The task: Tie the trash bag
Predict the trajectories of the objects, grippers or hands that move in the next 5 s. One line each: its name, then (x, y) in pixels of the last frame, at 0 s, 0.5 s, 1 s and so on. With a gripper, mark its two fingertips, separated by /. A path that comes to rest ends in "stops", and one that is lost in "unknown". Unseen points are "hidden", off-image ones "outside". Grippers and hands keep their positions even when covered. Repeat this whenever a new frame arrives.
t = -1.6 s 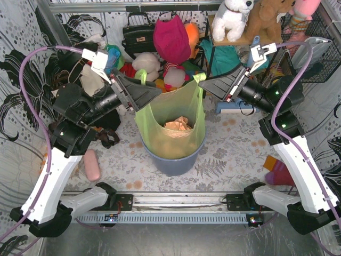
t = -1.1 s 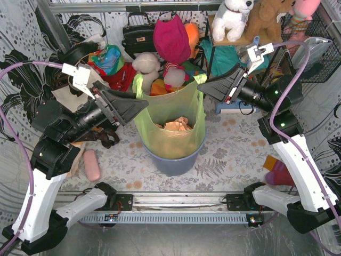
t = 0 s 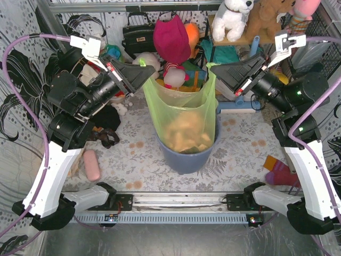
green plastic trash bag: (182, 110) (180, 109) (178, 109) (176, 114) (176, 113) (176, 112) (177, 108) stops
blue trash bin: (187, 137) (183, 135) (179, 134) (177, 135) (177, 135) (178, 135) (179, 129) stops
robot's left gripper: (153, 68)/(153, 68) (157, 68)/(157, 68) (152, 61)/(152, 61) (149, 67)/(157, 73) (150, 66)/(162, 71) (151, 62)/(164, 69) (144, 57)/(156, 65) (140, 67)/(154, 75) (135, 84)/(145, 96) (184, 96)/(193, 107) (188, 98)/(201, 112)
robot's right gripper: (213, 66)/(213, 66) (210, 71)/(210, 71) (210, 63)/(210, 63) (204, 71)/(207, 68) (197, 77)/(202, 75) (194, 66)/(195, 65) (201, 56)/(198, 51) (199, 67)/(203, 63) (211, 69)/(220, 63) (208, 65)/(215, 62) (204, 59)/(208, 58)

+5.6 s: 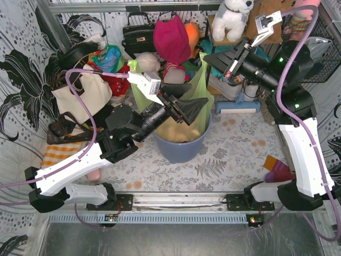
robot's left gripper: (191, 85)/(207, 98) (193, 79)/(211, 93) (194, 71)/(212, 88) (205, 68)/(214, 85) (207, 67)/(213, 81) (212, 72)/(213, 76) stops
robot's right gripper: (206, 56)/(206, 56) (211, 63)/(211, 63) (211, 70)/(211, 70) (211, 72)/(211, 72) (210, 73)/(210, 73) (211, 74)/(211, 74) (214, 71)/(216, 69) (211, 68)/(213, 67) (212, 69)/(213, 68) (214, 67)/(214, 67) (215, 63)/(215, 63)

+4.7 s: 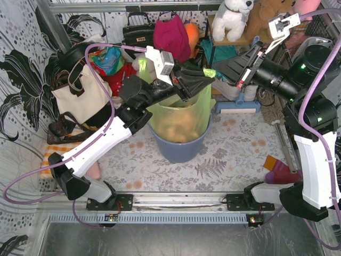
robot's left gripper: (211, 71)/(213, 76) (211, 71)/(213, 75) (212, 72)/(212, 74) (212, 72)/(212, 74) (210, 69)/(213, 76) (211, 66)/(213, 71) (211, 67)/(213, 71) (212, 75)/(212, 75) (207, 86)/(207, 86) (208, 89)/(208, 89) (209, 93)/(209, 93)
robot's right gripper: (215, 63)/(215, 63) (216, 66)/(217, 65) (212, 70)/(215, 69) (212, 72)/(214, 71) (214, 69)/(214, 69) (214, 68)/(214, 68) (214, 68)/(214, 68) (214, 62)/(216, 60) (180, 59)/(183, 51) (157, 66)/(158, 53) (147, 70)/(147, 56)

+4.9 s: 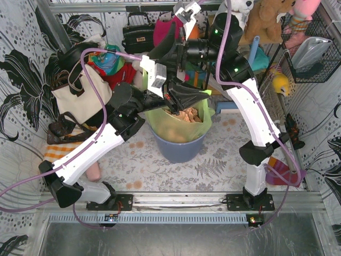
robot's left gripper: (208, 92)/(208, 92) (209, 94)/(209, 94) (209, 94)/(209, 94) (209, 95)/(209, 95) (209, 96)/(209, 97) (209, 99)/(209, 100) (207, 106)/(207, 106) (208, 110)/(208, 110) stops
robot's right gripper: (148, 70)/(148, 56) (141, 66)/(142, 60) (141, 59)/(141, 59) (145, 61)/(148, 52) (144, 67)/(149, 52) (143, 69)/(149, 52) (142, 72)/(148, 52) (143, 72)/(148, 51) (143, 73)/(146, 55) (143, 71)/(146, 55) (144, 66)/(151, 50)

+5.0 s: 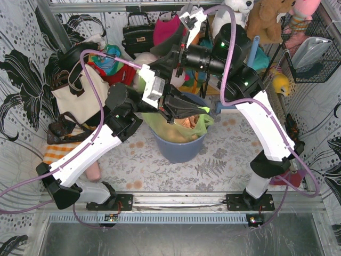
robot's left gripper: (207, 110)/(207, 110) (209, 114)/(209, 114) (208, 116)/(208, 116) (208, 117)/(208, 117) (209, 118)/(209, 118) (210, 108)/(210, 108) (197, 95)/(197, 95) (194, 92)/(194, 92) stops
robot's right gripper: (145, 66)/(152, 50) (150, 56)/(160, 41) (155, 66)/(159, 49) (150, 67)/(153, 53) (151, 59)/(151, 59) (152, 53)/(152, 53) (185, 58)/(185, 58) (202, 88)/(202, 88) (193, 111)/(193, 111) (180, 114)/(180, 114) (170, 119)/(170, 119)

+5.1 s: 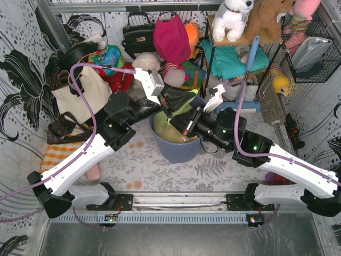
robot's left gripper: (195, 92)/(195, 92) (195, 91)/(195, 91) (194, 91)/(194, 91) (178, 90)/(184, 98) (156, 78)/(168, 84) (174, 88)/(179, 95) (183, 96)/(184, 100) (180, 100)/(180, 100) (177, 106)/(177, 106) (180, 114)/(180, 114) (181, 120)/(181, 120)
robot's right gripper: (169, 118)/(169, 118) (176, 110)/(176, 110) (185, 106)/(185, 106) (192, 96)/(192, 96) (189, 97)/(189, 97) (190, 99)/(190, 99) (189, 98)/(189, 98) (186, 98)/(186, 98) (182, 94)/(182, 94) (178, 90)/(178, 90) (171, 96)/(171, 96)

